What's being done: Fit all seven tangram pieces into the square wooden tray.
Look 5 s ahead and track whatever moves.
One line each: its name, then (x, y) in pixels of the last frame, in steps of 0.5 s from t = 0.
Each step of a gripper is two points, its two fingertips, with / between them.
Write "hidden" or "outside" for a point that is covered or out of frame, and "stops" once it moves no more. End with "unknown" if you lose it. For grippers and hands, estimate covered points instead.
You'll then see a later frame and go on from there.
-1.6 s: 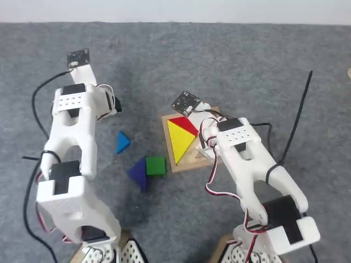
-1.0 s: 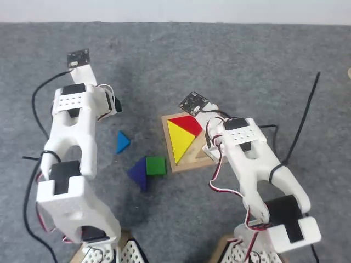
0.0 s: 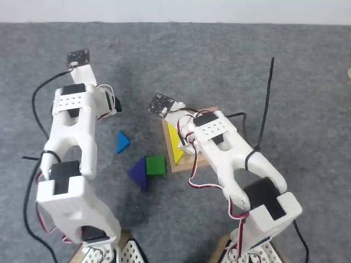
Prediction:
right gripper: (192, 147)/(196, 143) (196, 145)/(201, 141) (200, 143)/(205, 139) (202, 146)/(207, 142) (204, 156)/(209, 152) (203, 158)/(208, 154) (199, 156)/(203, 152) (195, 154)/(199, 149) (197, 148)/(202, 144) (203, 137)/(208, 133) (203, 138)/(208, 134)

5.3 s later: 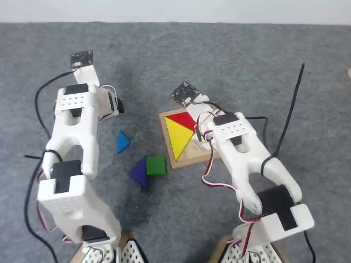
square wooden tray: (194, 135) (198, 129) (199, 128) (199, 128) (195, 130) (183, 133) stops
large yellow triangle: (178, 136) (184, 134) (185, 133) (184, 133) (179, 133) (167, 130) stops
orange parallelogram: hidden hidden hidden (213, 115) (210, 119) (202, 130) stops
small tan triangle: hidden hidden hidden (206, 123) (202, 125) (192, 131) stops
green square: (156, 166) (156, 166) (156, 166) (156, 166) (154, 166) (147, 167) (147, 167) (146, 167) (135, 158) (119, 145) hidden
small light blue triangle: (122, 142) (122, 142) (122, 142) (122, 142) (122, 142) (122, 142) hidden hidden hidden hidden (115, 124)
dark blue triangle: (139, 173) (139, 173) (139, 173) (139, 173) (138, 174) (134, 177) stops
left gripper: (104, 117)/(122, 112) (104, 117)/(122, 112) (104, 117)/(122, 112) (104, 117)/(122, 112) (104, 117)/(122, 112) (102, 119)/(122, 117) (120, 146)/(137, 158) (135, 161)/(150, 177) (127, 151)/(140, 162) (112, 139)/(124, 149) (105, 125)/(118, 137)
right gripper: (203, 140)/(208, 136) (207, 129)/(212, 125) (221, 124)/(226, 121) (234, 123)/(239, 120) (226, 129)/(232, 126) (216, 150)/(221, 147) (230, 169)/(235, 166) (235, 175)/(240, 172) stops

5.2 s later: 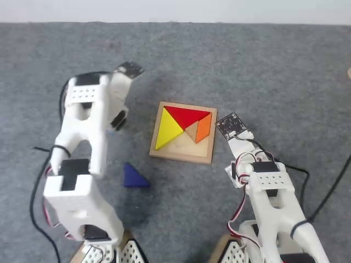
green square: hidden hidden hidden (194, 148) (197, 153) (196, 153) (192, 152) (185, 149) (182, 147) stops
left gripper: (105, 119)/(118, 130) (157, 133)/(167, 146) (176, 140)/(185, 154) (172, 133)/(182, 146) (176, 127)/(187, 138) (196, 147)/(203, 155) (197, 153)/(203, 161) (190, 150)/(195, 158) (188, 144)/(193, 150) stops
right gripper: (235, 175)/(240, 172) (235, 176)/(240, 173) (243, 174)/(248, 172) (251, 173)/(257, 171) (255, 172)/(261, 171) (263, 172)/(269, 171) stops

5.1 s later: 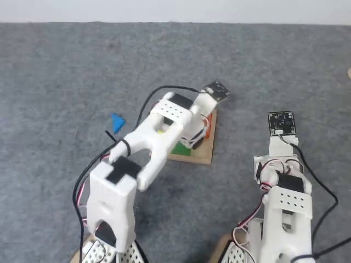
square wooden tray: (184, 133) (175, 122) stops
large yellow triangle: (167, 130) (159, 119) (159, 119) hidden hidden hidden hidden (162, 116) stops
orange parallelogram: (203, 128) (194, 117) (194, 117) (194, 117) (196, 119) (197, 119) (197, 119) (197, 119) hidden hidden hidden
green square: (182, 147) (173, 136) (173, 136) (173, 135) (172, 133) (172, 131) (173, 132) (178, 137) hidden hidden hidden
left gripper: (189, 142)/(195, 149) (173, 125)/(179, 130) (166, 131)/(175, 138) (159, 134)/(180, 144) (161, 127)/(175, 133) (161, 120)/(169, 123) (156, 128)/(162, 130) (163, 133)/(169, 136) (174, 139)/(180, 142) (185, 150)/(190, 153) (180, 142)/(187, 146)

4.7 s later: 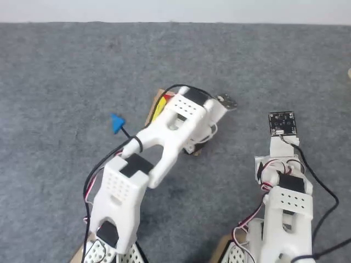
small light blue triangle: (117, 123) (117, 123) (117, 123) (117, 124) (116, 125) (114, 128) (111, 130) (110, 131) (116, 94) (116, 74) (116, 72)
left gripper: (184, 151)/(190, 154) (178, 137)/(185, 141) (144, 125)/(156, 130) (103, 120)/(122, 126) (108, 124)/(127, 129) (105, 127)/(124, 135) (102, 130)/(120, 141) (104, 130)/(126, 141) (101, 125)/(113, 132) (97, 95)/(108, 99) (95, 76)/(108, 75)

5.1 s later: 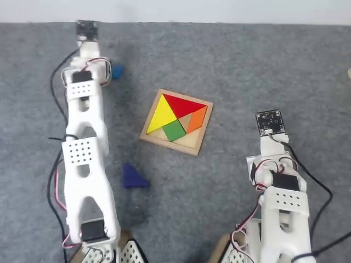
small light blue triangle: (116, 72) (118, 79) (118, 99) (116, 101) (112, 112) (108, 125) (107, 131) (107, 132) (107, 129) (106, 129) (110, 130)
left gripper: (95, 72)/(109, 71) (107, 81)/(121, 82) (109, 98)/(124, 102) (102, 102)/(114, 107) (106, 107)/(118, 112) (101, 117)/(114, 124) (92, 118)/(110, 125) (98, 135)/(116, 142) (98, 129)/(116, 135) (99, 125)/(115, 133) (103, 127)/(118, 134)

